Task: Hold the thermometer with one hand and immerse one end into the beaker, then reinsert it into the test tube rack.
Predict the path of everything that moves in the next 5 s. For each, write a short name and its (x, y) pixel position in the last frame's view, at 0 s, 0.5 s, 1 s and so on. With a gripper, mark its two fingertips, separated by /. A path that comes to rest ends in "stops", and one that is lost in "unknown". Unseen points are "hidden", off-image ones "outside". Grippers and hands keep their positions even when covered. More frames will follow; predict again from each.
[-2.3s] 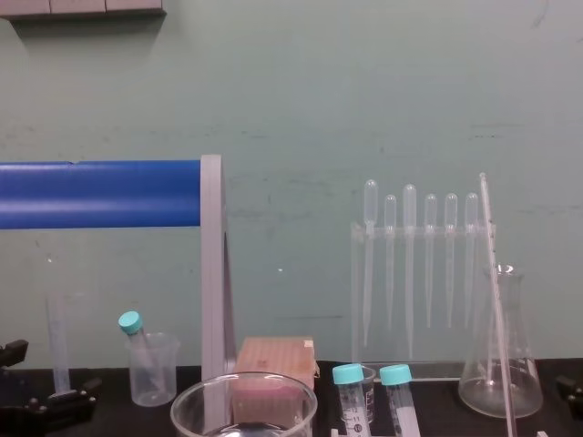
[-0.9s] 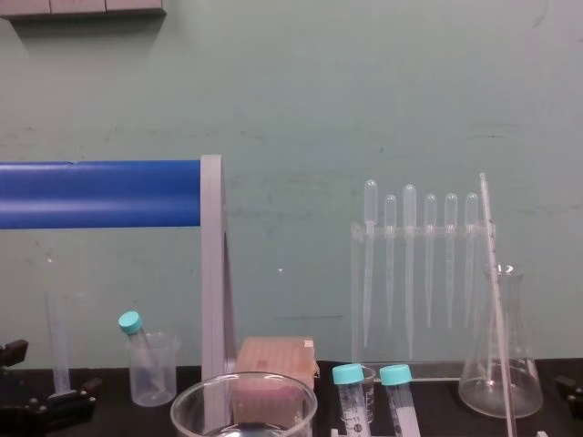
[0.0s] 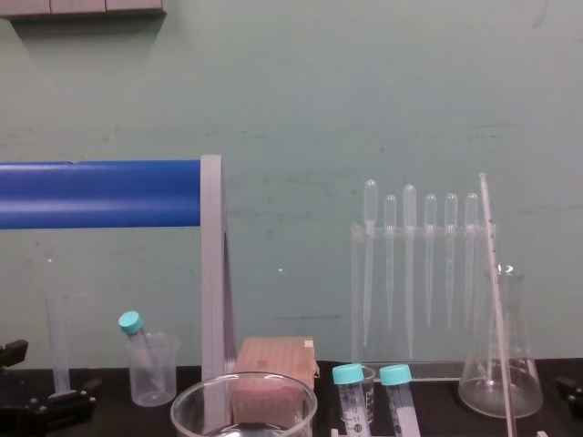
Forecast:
right black gripper: (581, 346)/(559, 382) (581, 324)/(563, 361) outside (515, 212)/(537, 230) (471, 213)/(496, 229) (456, 218)/(483, 233) (451, 217)/(478, 232) (450, 216)/(477, 231) (450, 217)/(477, 232) (452, 217)/(477, 231) (461, 221)/(478, 230)

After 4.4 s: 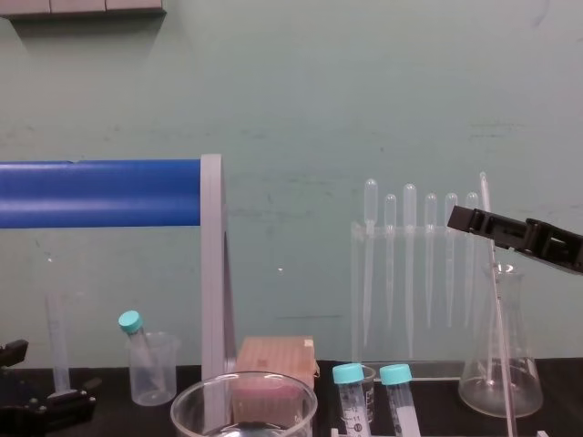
glass thermometer with red bulb: (502, 344) (503, 344) (505, 344) (507, 339) (508, 296) (488, 221) (440, 152) (342, 127) (288, 150) (234, 173) (227, 240)
right black gripper: (451, 217)/(477, 231) (460, 220)/(478, 230) (469, 224)/(478, 229) (473, 220)/(479, 223) (482, 172)/(487, 176) (470, 89)/(476, 94) (426, 14)/(431, 18) (319, 0)/(324, 0) (258, 8)/(263, 10) (197, 15)/(202, 21) (187, 98)/(191, 103)

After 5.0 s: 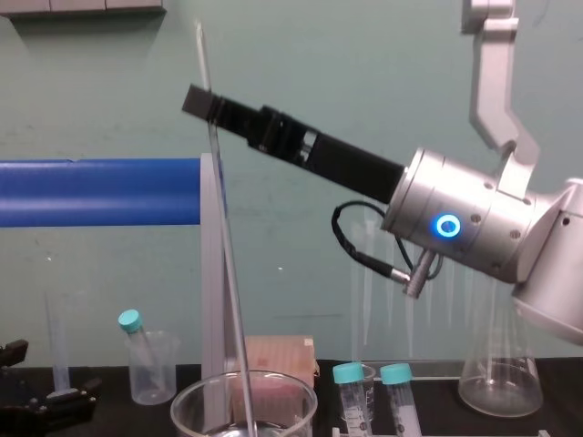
glass thermometer with red bulb: (227, 240) (225, 282) (223, 311) stops
right black gripper: (187, 98)/(191, 103) (179, 145)/(184, 149) (174, 177)/(180, 181) stops

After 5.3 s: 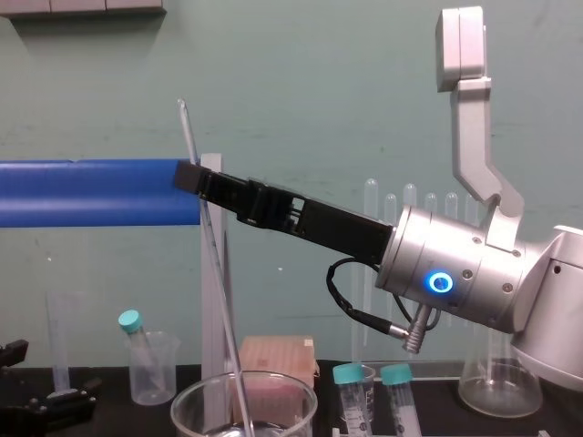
glass thermometer with red bulb: (224, 309) (224, 309) (224, 309) (224, 309) (224, 309) (236, 250) (256, 151) (298, 76) (431, 93) (501, 142) (497, 190)
right black gripper: (176, 174)/(181, 178) (176, 174)/(181, 178) (176, 174)/(181, 178) (176, 174)/(181, 178) (176, 174)/(181, 178) outside outside outside outside outside (464, 45)/(469, 50)

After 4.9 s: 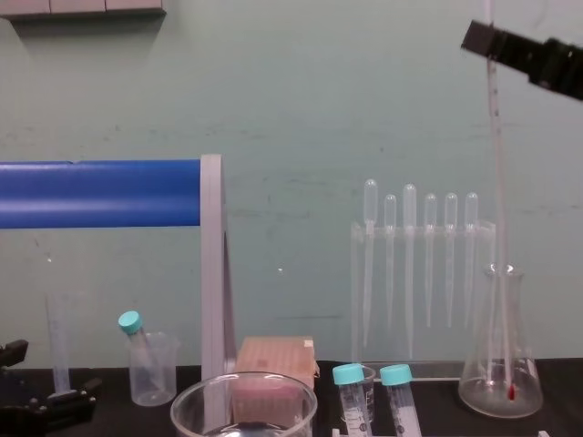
glass thermometer with red bulb: (499, 180) (488, 229) (489, 263) (489, 297) (486, 313) (483, 323) (484, 323) (455, 341) stops
right black gripper: (466, 34)/(471, 39) (455, 91)/(460, 96) (452, 128)/(457, 132) (449, 166)/(453, 169) (443, 182)/(448, 186) (437, 193)/(443, 197) (429, 190)/(448, 200) (420, 188)/(453, 203) (418, 188)/(453, 204) (547, 211)/(502, 231) outside

